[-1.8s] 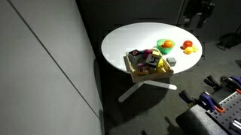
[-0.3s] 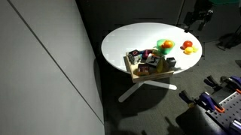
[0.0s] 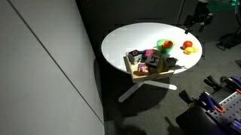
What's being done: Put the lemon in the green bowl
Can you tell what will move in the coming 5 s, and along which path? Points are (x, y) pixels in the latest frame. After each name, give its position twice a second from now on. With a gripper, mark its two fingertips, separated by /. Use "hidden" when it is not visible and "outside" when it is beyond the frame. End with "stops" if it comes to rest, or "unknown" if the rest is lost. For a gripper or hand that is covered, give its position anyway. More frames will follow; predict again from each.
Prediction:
orange-yellow lemon: (189, 50) (189, 50) (189, 50) (189, 50) (189, 50) (189, 50) (189, 50) (189, 50) (188, 50) (188, 48) (189, 45)
gripper: (200, 32)/(187, 34) (202, 35)/(189, 37) (202, 37)/(189, 39) (202, 39)/(189, 40) (202, 40)/(189, 42) (202, 46)/(189, 47) (197, 49)/(185, 49) (194, 49)/(183, 49) (192, 50)/(183, 50) (192, 50)/(184, 49) (193, 45)/(185, 45)

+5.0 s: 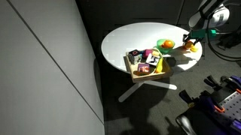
orange-yellow lemon: (189, 45) (185, 42) (184, 42) (184, 41) (183, 38) (180, 32) (172, 31) (168, 31) (167, 33) (165, 34) (164, 36)
gripper: (193, 45)/(185, 45) (189, 42)/(181, 43) (187, 42)/(180, 43) (187, 42)/(180, 43) (187, 39)/(179, 40) (184, 32)/(176, 33) (175, 30)/(168, 31) (171, 31)/(164, 32) (170, 33)/(163, 34) (168, 34)/(161, 35) (167, 36)/(160, 37)

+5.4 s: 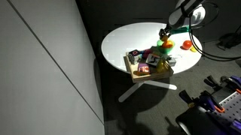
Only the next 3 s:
orange-yellow lemon: (164, 38) (163, 40) (161, 42) stops
gripper: (167, 38)/(161, 38) (169, 37)/(160, 38) (170, 34)/(161, 35) (173, 30)/(163, 32) (179, 28)/(169, 29) (186, 23)/(176, 25) (193, 14)/(182, 16)

